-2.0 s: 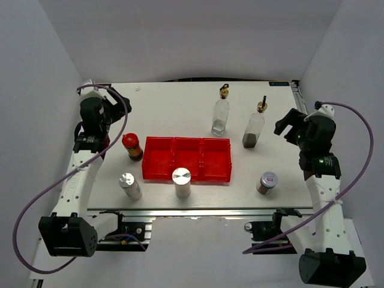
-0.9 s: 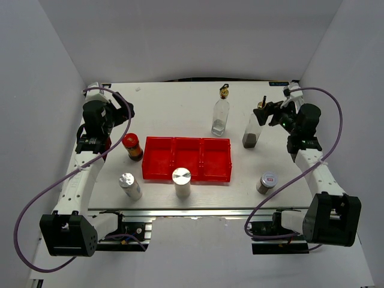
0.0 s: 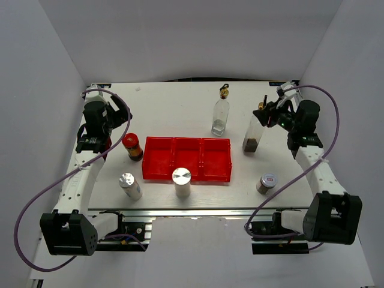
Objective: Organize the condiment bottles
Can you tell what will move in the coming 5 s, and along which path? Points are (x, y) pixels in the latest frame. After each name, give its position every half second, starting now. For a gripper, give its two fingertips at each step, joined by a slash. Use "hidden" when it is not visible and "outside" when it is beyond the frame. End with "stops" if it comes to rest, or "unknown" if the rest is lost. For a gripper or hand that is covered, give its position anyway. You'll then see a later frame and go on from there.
glass bottle with dark contents: (254, 130) (232, 131) (220, 135) (214, 137) (216, 136) stops
robot's right gripper: (253, 111)/(259, 107) (230, 117)/(235, 110) (208, 123)/(214, 118) (209, 120)/(216, 117) (212, 119)/(219, 116) (210, 119)/(222, 115) (208, 112)/(229, 106) (215, 88)/(237, 84) (212, 96)/(231, 92) (213, 94)/(229, 91) (216, 92)/(229, 90)

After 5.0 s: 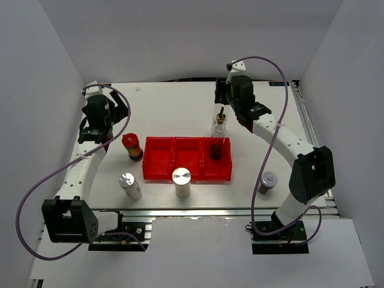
clear glass bottle with gold spout: (221, 114) (221, 116) (244, 112) (248, 148) (228, 149) (223, 153) (222, 154) stops
robot's left gripper: (105, 116)/(124, 106) (105, 116)/(124, 106) (104, 116)/(123, 105) (104, 112)/(122, 101) (104, 113)/(122, 102) (104, 114)/(122, 103) (104, 114)/(122, 103) (104, 114)/(122, 103) (105, 116)/(123, 105) (109, 126)/(125, 113) (118, 145)/(135, 133)
robot's right gripper: (216, 91)/(229, 90) (219, 93)/(227, 92) (240, 92)/(249, 91) (244, 119)/(252, 116) (224, 129)/(230, 123) (217, 134)/(222, 129) (215, 136)/(220, 131) (213, 139)/(219, 132) (209, 142)/(220, 128) (224, 127)/(241, 118) (260, 115)/(283, 118)

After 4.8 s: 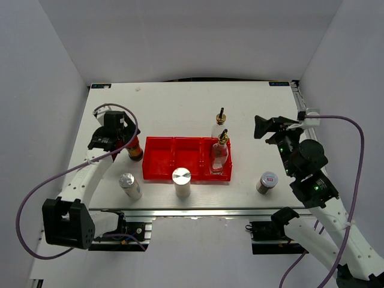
red-lidded sauce jar: (133, 147) (136, 145) (157, 137) (177, 129) (187, 136) (189, 141) (188, 143) stops
robot's left gripper: (117, 141)/(134, 129) (122, 145)/(136, 137) (123, 134)/(139, 126) (166, 117)/(184, 115) (178, 129)/(195, 131) (179, 131)/(196, 133) (179, 134)/(195, 136) (180, 137)/(196, 139) (180, 137)/(196, 139) (179, 130)/(200, 132) (168, 121)/(190, 121)
robot's right gripper: (256, 116)/(278, 116) (262, 115)/(284, 120) (266, 121)/(288, 126) (271, 121)/(293, 128) (270, 122)/(293, 129) (269, 124)/(292, 131) (270, 126)/(292, 133) (268, 135)/(290, 142) (265, 150)/(286, 157) (261, 160)/(281, 167) (259, 168)/(278, 175)

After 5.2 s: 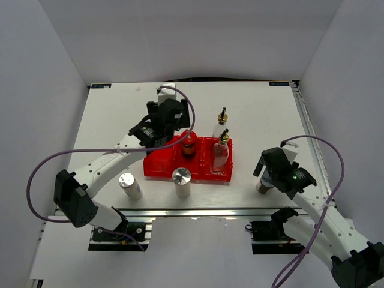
small white-lidded spice jar: (267, 182) (267, 182) (262, 149) (239, 88) (182, 114) (185, 151) (184, 152) (186, 158) (188, 161) stops
robot's left gripper: (160, 116)/(183, 114) (145, 117)/(167, 112) (141, 120)/(163, 114) (132, 123)/(154, 115) (123, 126)/(144, 116) (123, 128)/(144, 118) (124, 129)/(145, 119) (124, 129)/(146, 120) (125, 129)/(146, 120) (126, 129)/(148, 120) (128, 130)/(149, 121)
robot's right gripper: (259, 170)/(279, 178) (263, 175)/(278, 181) (267, 147)/(284, 152) (238, 82)/(256, 79) (175, 112)/(185, 97) (177, 153)/(184, 140) (177, 153)/(186, 141) (179, 159)/(188, 148) (180, 161)/(190, 151) stops

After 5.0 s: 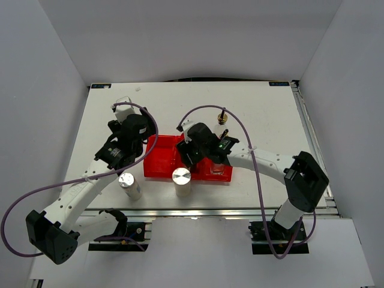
plain silver-lidded shaker: (182, 182) (182, 182) (178, 185) (178, 185) (178, 185) (178, 185) (178, 185) (178, 185) (179, 168) (171, 145) (161, 132)
robot's left gripper: (128, 130)/(149, 121) (128, 131)/(149, 123) (128, 131)/(150, 123) (133, 132)/(154, 124) (155, 138)/(177, 135) (162, 159)/(184, 162) (169, 172)/(189, 179) (170, 178)/(187, 185) (169, 161)/(188, 167) (160, 142)/(180, 142) (151, 131)/(170, 127)
robot's right gripper: (182, 160)/(193, 152) (182, 159)/(193, 151) (179, 162)/(194, 151) (174, 139)/(191, 128) (217, 90)/(240, 84) (267, 108)/(290, 112) (265, 111)/(288, 115) (264, 111)/(287, 115) (264, 111)/(286, 114) (263, 115)/(285, 118) (261, 124)/(283, 127)

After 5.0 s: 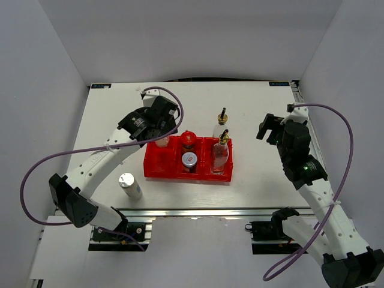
plain silver-lidded shaker: (161, 132) (160, 140) stops
silver-lidded shaker with blue label: (130, 186) (130, 186) (130, 186) (130, 186) (130, 186) (130, 186) (133, 185) (139, 178) (150, 161) (157, 153) (157, 155)
robot's left gripper: (151, 131)/(170, 127) (150, 140)/(168, 135) (149, 141)/(166, 136) (148, 141)/(168, 135) (128, 140)/(149, 131) (115, 174)/(135, 163) (122, 183)/(138, 174) (126, 175)/(141, 167) (137, 158)/(152, 151) (147, 148)/(161, 142) (147, 153)/(163, 148)

